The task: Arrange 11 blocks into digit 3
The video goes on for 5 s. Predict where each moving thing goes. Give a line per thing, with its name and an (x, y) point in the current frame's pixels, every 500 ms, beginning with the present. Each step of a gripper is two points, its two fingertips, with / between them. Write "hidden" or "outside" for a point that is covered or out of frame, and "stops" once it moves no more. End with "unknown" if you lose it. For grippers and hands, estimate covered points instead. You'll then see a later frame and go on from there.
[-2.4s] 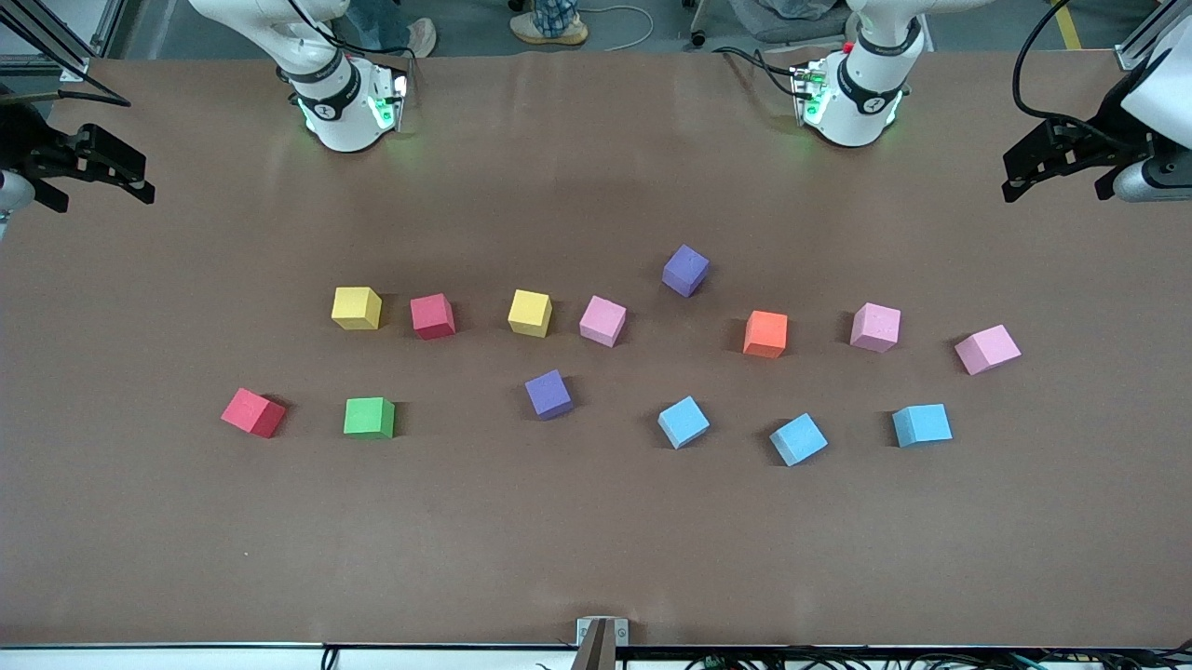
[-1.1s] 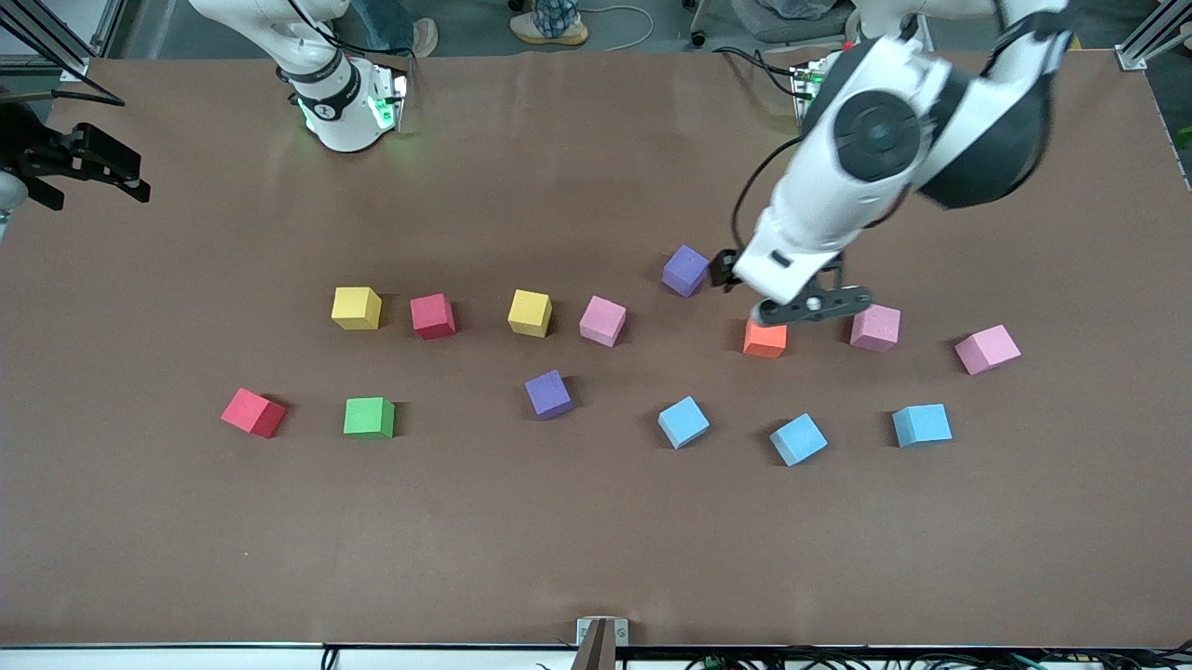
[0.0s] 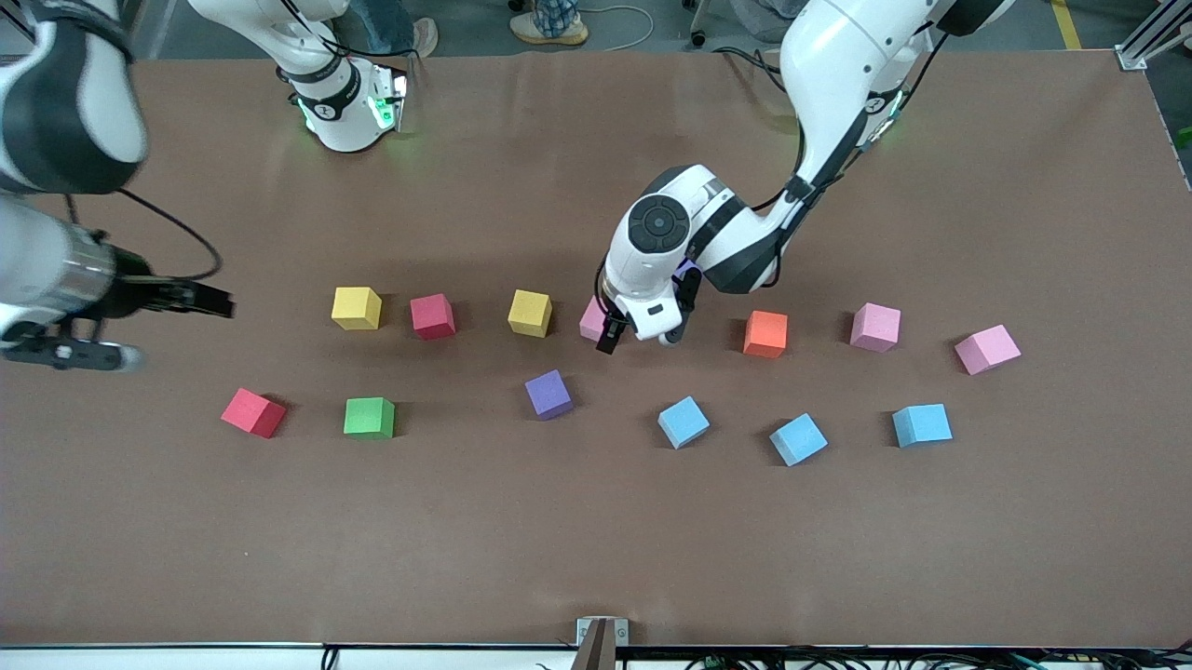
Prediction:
pink cube: (602, 320) (602, 320) (602, 320) (602, 320) (602, 318) (611, 278) (606, 258) stops
yellow cube: (529, 313) (529, 313) (529, 313) (529, 313) (529, 313) (529, 314) (517, 318) (502, 322) (479, 328) (483, 306) (494, 300)
robot's left gripper: (610, 340)/(626, 294) (608, 337)/(621, 293) (605, 335)/(616, 291) (604, 334)/(616, 297) (600, 323)/(615, 303) (602, 273)/(626, 264) (600, 250)/(625, 250) (591, 237)/(617, 238) (591, 244)/(616, 244) (593, 247)/(618, 247) (584, 250)/(630, 248)
robot's right gripper: (157, 304)/(222, 309) (312, 340)/(373, 344) (424, 329)/(475, 339) (487, 307)/(533, 319) (495, 307)/(540, 319) (502, 308)/(546, 321) (506, 307)/(539, 318) (487, 311)/(510, 327) (466, 315)/(480, 339) (478, 285)/(483, 312) (487, 285)/(487, 312)

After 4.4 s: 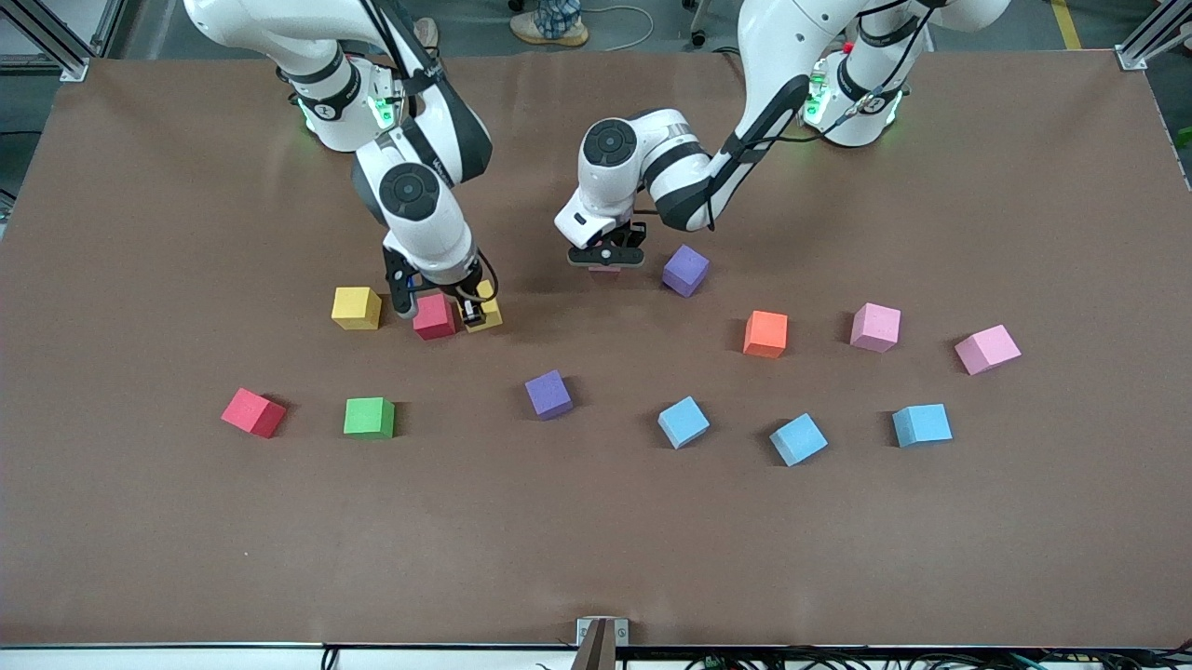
yellow cube: (480, 307) (492, 301) (505, 293) (529, 278) (549, 263) (557, 257) (563, 254) stops
purple cube: (685, 270) (685, 270) (685, 270) (685, 270) (685, 270) (685, 270) (681, 270) (673, 267) (661, 262) (652, 257) (643, 253)
robot's left gripper: (593, 247)/(618, 247) (585, 250)/(628, 248) (591, 252)/(640, 246) (672, 292)/(713, 262) (685, 288)/(716, 253) (687, 282)/(711, 244) (683, 280)/(696, 255) (668, 271)/(675, 245) (666, 274)/(661, 247) (652, 264)/(646, 238) (645, 263)/(640, 236)
robot's right gripper: (472, 292)/(479, 319) (485, 283)/(486, 310) (502, 275)/(502, 301) (527, 264)/(527, 290) (547, 247)/(547, 272) (554, 243)/(555, 267) (562, 239)/(563, 263) stops

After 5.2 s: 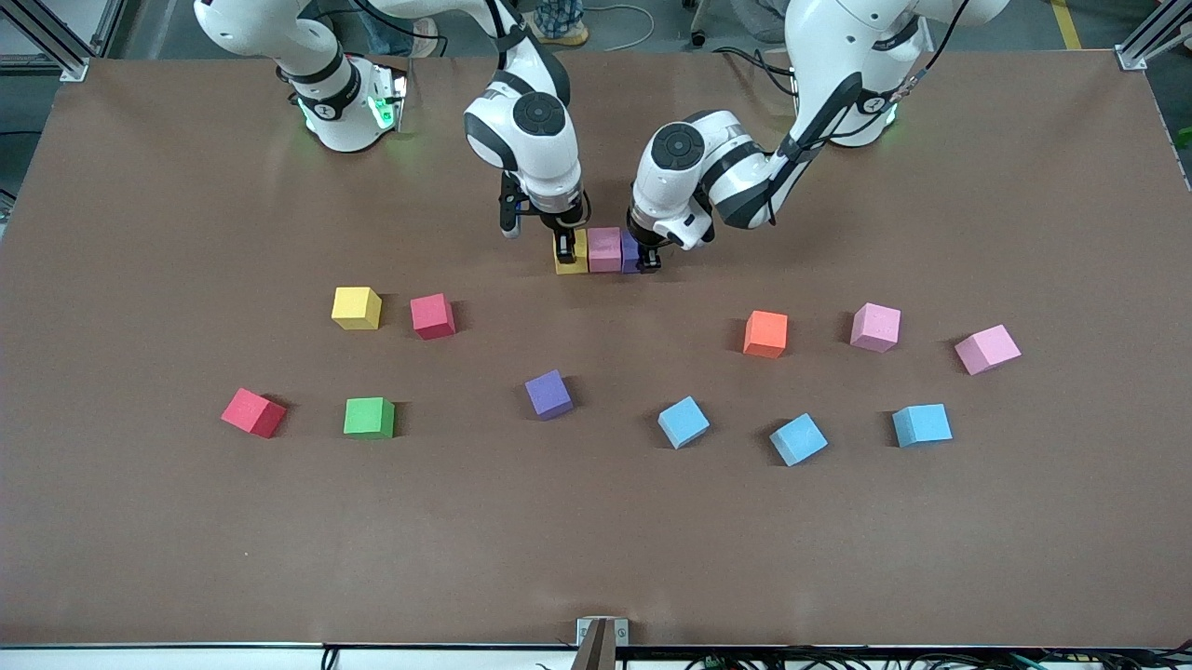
robot's left gripper: (643, 261)/(638, 235) (642, 261)/(639, 234) (637, 260)/(635, 234) (637, 262)/(634, 233) (636, 269)/(633, 227) (631, 257)/(631, 214) (649, 281)/(655, 234) (688, 336)/(704, 287) (732, 387)/(760, 341) (776, 404)/(822, 371) (848, 392)/(910, 370)
robot's right gripper: (569, 239)/(569, 260) (570, 235)/(571, 264) (574, 232)/(576, 271) (573, 230)/(575, 269) (565, 220)/(569, 261) (497, 261)/(513, 303) (451, 288)/(491, 314) (416, 305)/(465, 313) (402, 307)/(451, 308) (405, 313)/(453, 313) (411, 320)/(449, 318)

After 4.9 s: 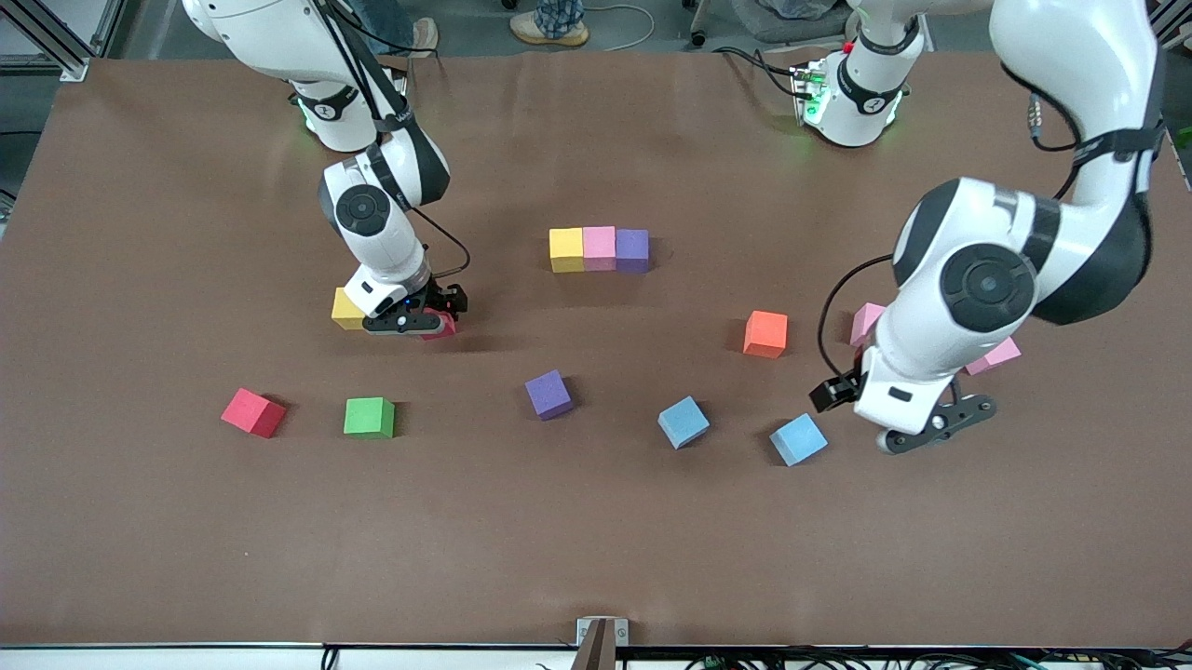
red cube: (436, 318) (446, 322) (534, 305) (563, 296) (566, 287) stops
robot's left gripper: (830, 400)/(888, 375) (912, 347)/(986, 332) (998, 277)/(1080, 270) (1001, 258)/(1085, 254) (965, 250)/(1047, 250) stops
robot's right gripper: (409, 318)/(454, 317) (426, 326)/(456, 324) (519, 306)/(548, 304) (548, 299)/(577, 298) (551, 290)/(579, 291) (551, 287)/(580, 289) (555, 283)/(583, 284) (555, 282)/(583, 283) (555, 282)/(583, 283) (548, 281)/(585, 282) (544, 278)/(590, 279)

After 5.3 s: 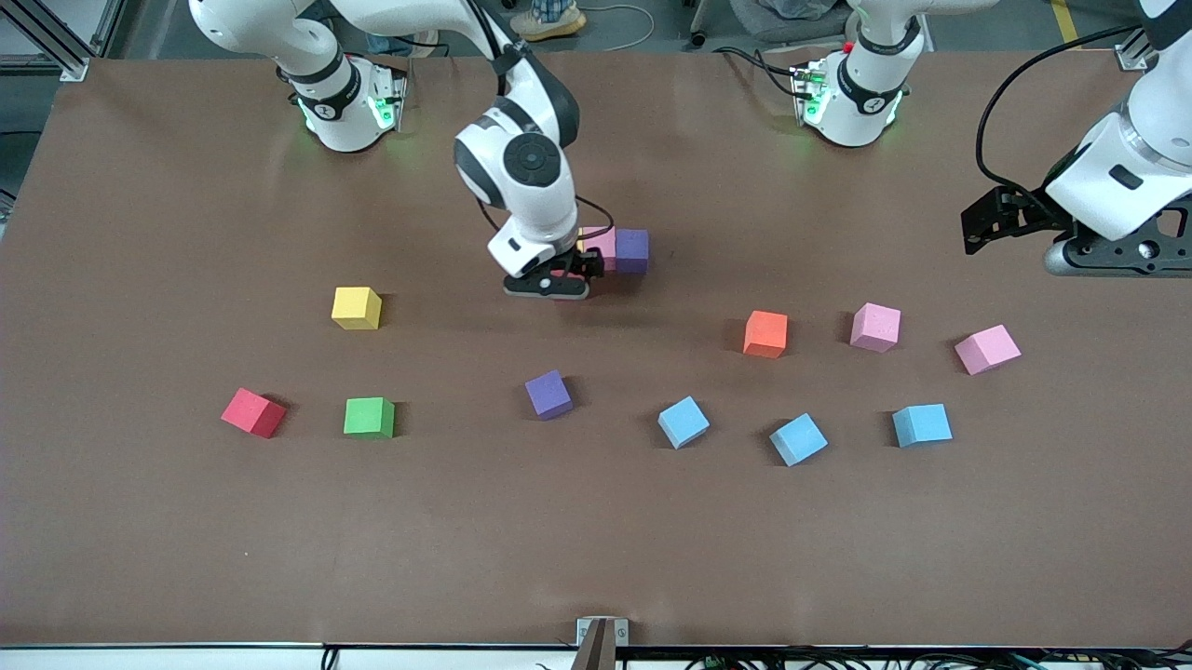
green cube: (369, 417) (369, 417) (369, 417) (369, 417) (370, 417) (371, 417) (371, 417) (387, 408) (464, 373) (541, 337) (558, 324)
robot's right gripper: (537, 278)/(586, 280) (432, 341)/(482, 349) (336, 396)/(389, 399) (327, 420)/(378, 421) (332, 420)/(383, 422) (335, 422)/(386, 424) (345, 415)/(393, 420) (355, 404)/(387, 410) (451, 367)/(483, 371) (529, 332)/(561, 333) (544, 317)/(575, 316)

